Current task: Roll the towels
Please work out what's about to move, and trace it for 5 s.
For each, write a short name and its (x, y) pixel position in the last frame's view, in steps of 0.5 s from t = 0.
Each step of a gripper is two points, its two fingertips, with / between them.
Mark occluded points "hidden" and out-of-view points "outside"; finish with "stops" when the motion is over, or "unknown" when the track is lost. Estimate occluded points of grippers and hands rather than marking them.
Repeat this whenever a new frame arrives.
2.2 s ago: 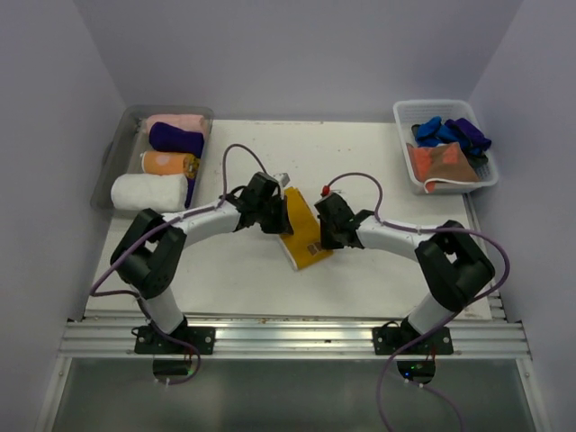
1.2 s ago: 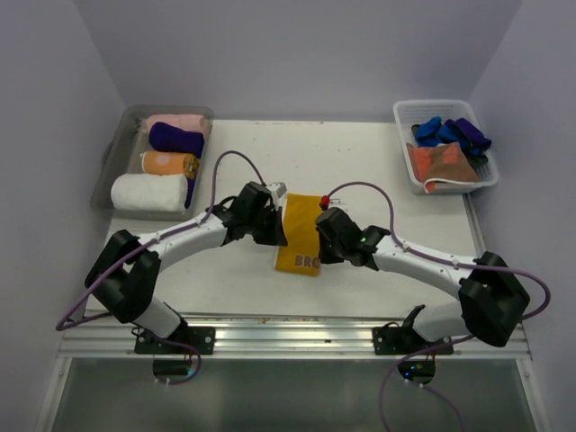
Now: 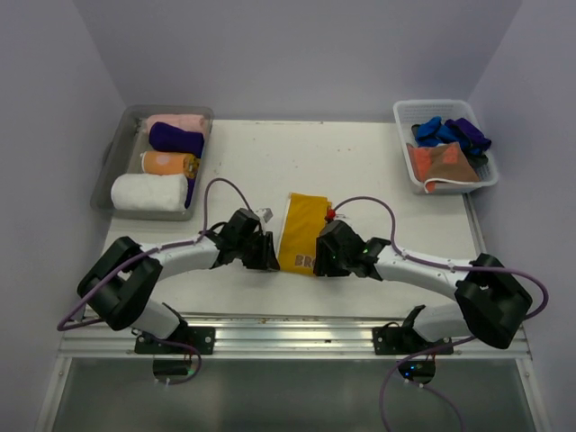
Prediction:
robot's left gripper: (272, 268)/(279, 268) (279, 267)/(280, 267) (274, 265)/(282, 265) (279, 266)/(284, 266) (280, 266)/(287, 266) (282, 267)/(287, 267) (285, 268)/(285, 268) (285, 260)/(285, 260) (287, 252)/(287, 252) (280, 258)/(289, 258) (298, 255)/(298, 255)
robot's right gripper: (314, 271)/(326, 271) (310, 274)/(319, 274) (313, 272)/(323, 272) (316, 271)/(325, 271) (320, 271)/(330, 271) (319, 267)/(329, 266) (320, 268)/(322, 267) (321, 259)/(322, 259) (319, 251)/(320, 251) (323, 260)/(333, 259) (315, 255)/(317, 255)

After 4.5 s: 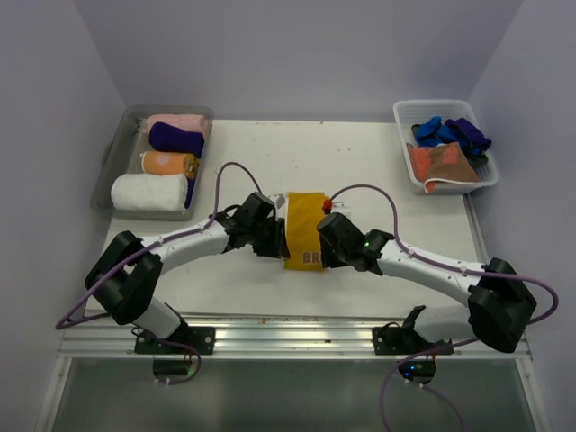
yellow and brown towel: (307, 231) (307, 232) (307, 232) (307, 232) (306, 226) (306, 211) (308, 212) (309, 223) (308, 229) stops
robot's left gripper: (282, 256)/(289, 256) (298, 257)/(298, 257) (293, 249)/(296, 249) (284, 267)/(291, 267) (289, 260)/(289, 260) (290, 233)/(290, 233) (290, 222)/(290, 222) (279, 250)/(279, 250) (276, 246)/(278, 246) (286, 249)/(286, 249) (286, 248)/(286, 248)
robot's right gripper: (323, 258)/(331, 257) (315, 256)/(317, 255) (317, 259)/(328, 257) (320, 271)/(330, 270) (323, 261)/(323, 261) (324, 235)/(324, 235) (320, 228)/(320, 228) (313, 265)/(321, 263) (313, 258)/(321, 253) (296, 265)/(307, 254) (303, 259)/(303, 259)

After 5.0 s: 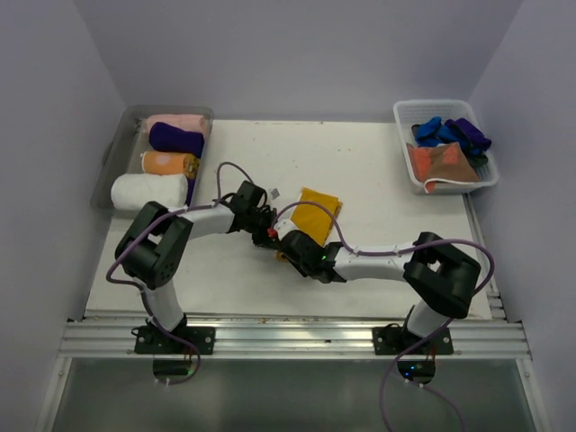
yellow and brown towel: (310, 229) (307, 229) (304, 228) (304, 226) (304, 232) (301, 243) (304, 238) (307, 234) (308, 234) (310, 232) (313, 231)
robot's left gripper: (286, 248)/(286, 248) (284, 229)/(284, 229) (280, 230)/(280, 230) (276, 233)/(276, 233) (276, 235)/(276, 235) (289, 240)/(289, 240) (290, 247)/(290, 247) (283, 242)/(283, 242) (283, 232)/(283, 232) (295, 238)/(295, 238) (298, 237)/(298, 237)
robot's right gripper: (303, 259)/(303, 259) (298, 259)/(299, 259) (296, 249)/(297, 249) (301, 244)/(301, 244) (303, 253)/(303, 253) (301, 266)/(302, 266) (305, 253)/(305, 253) (305, 250)/(305, 250) (307, 246)/(307, 246) (307, 244)/(307, 244) (307, 237)/(324, 234)

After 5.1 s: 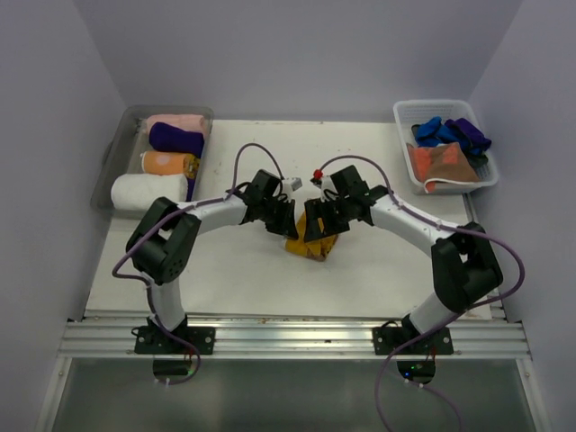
yellow and brown towel: (313, 231) (313, 229) (313, 231) (312, 232) (314, 234) (316, 235) (318, 236) (320, 236) (321, 236) (318, 236) (312, 246)
robot's left gripper: (298, 237)/(298, 237) (297, 235)/(297, 235) (298, 234)/(298, 234) (298, 234)/(298, 234) (300, 229)/(300, 229) (306, 239)/(306, 239) (310, 232)/(310, 232) (311, 233)/(311, 233) (310, 230)/(310, 230) (293, 215)/(295, 215) (268, 230)/(285, 227)
robot's right gripper: (306, 240)/(323, 235) (310, 246)/(327, 238) (317, 245)/(320, 244) (320, 248)/(321, 248) (323, 255)/(323, 255) (324, 256)/(333, 256) (312, 247)/(323, 239) (310, 256)/(323, 243) (308, 258)/(321, 249) (311, 253)/(312, 252) (308, 255)/(308, 255)

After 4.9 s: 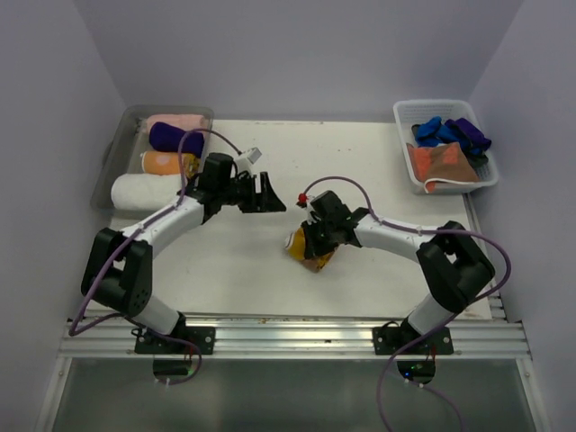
yellow and brown towel: (312, 245) (313, 248) (313, 250) (314, 251) (314, 250) (315, 248) (309, 252) stops
robot's left gripper: (271, 210)/(285, 209) (278, 242)/(296, 239) (287, 248)/(292, 246) (292, 246)/(292, 246) (291, 247)/(291, 247) (290, 247)/(290, 247) (271, 233)/(287, 228) (270, 250)/(288, 245) (291, 252)/(293, 252) stops
robot's right gripper: (307, 256)/(308, 256) (303, 261)/(304, 261) (303, 262)/(303, 262) (297, 261)/(312, 252) (298, 265)/(310, 250) (301, 269)/(308, 260) (302, 265)/(302, 264) (300, 265)/(300, 264) (300, 270)/(301, 270) (292, 270)/(310, 254) (297, 277)/(305, 265)

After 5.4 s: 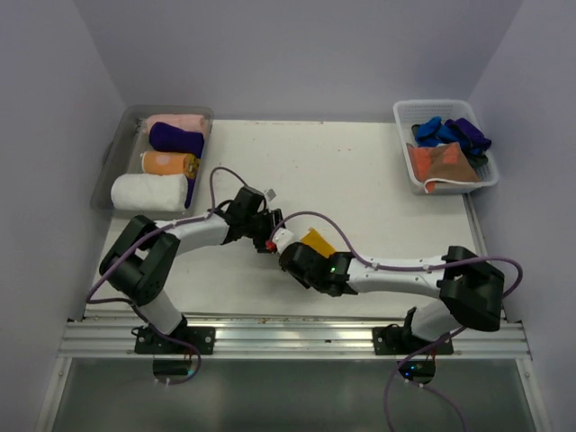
yellow and brown towel: (309, 256) (309, 257) (311, 259) (312, 258) (314, 257) (313, 256) (311, 255) (311, 255) (304, 253) (278, 258) (276, 261)
robot's left gripper: (283, 251)/(294, 247) (277, 244)/(292, 239) (274, 252)/(290, 247) (283, 252)/(297, 247) (297, 248)/(297, 248) (292, 248)/(292, 248) (291, 248)/(291, 248) (290, 248)/(291, 248) (261, 226)/(272, 219) (247, 250)/(263, 241) (258, 257)/(274, 248)
robot's right gripper: (303, 268)/(303, 267) (299, 268)/(300, 267) (301, 266)/(301, 266) (304, 263)/(304, 263) (305, 262)/(312, 263) (296, 263)/(313, 253) (291, 273)/(305, 257) (302, 274)/(311, 265) (298, 265)/(300, 264) (277, 272)/(278, 271) (278, 275)/(279, 274)

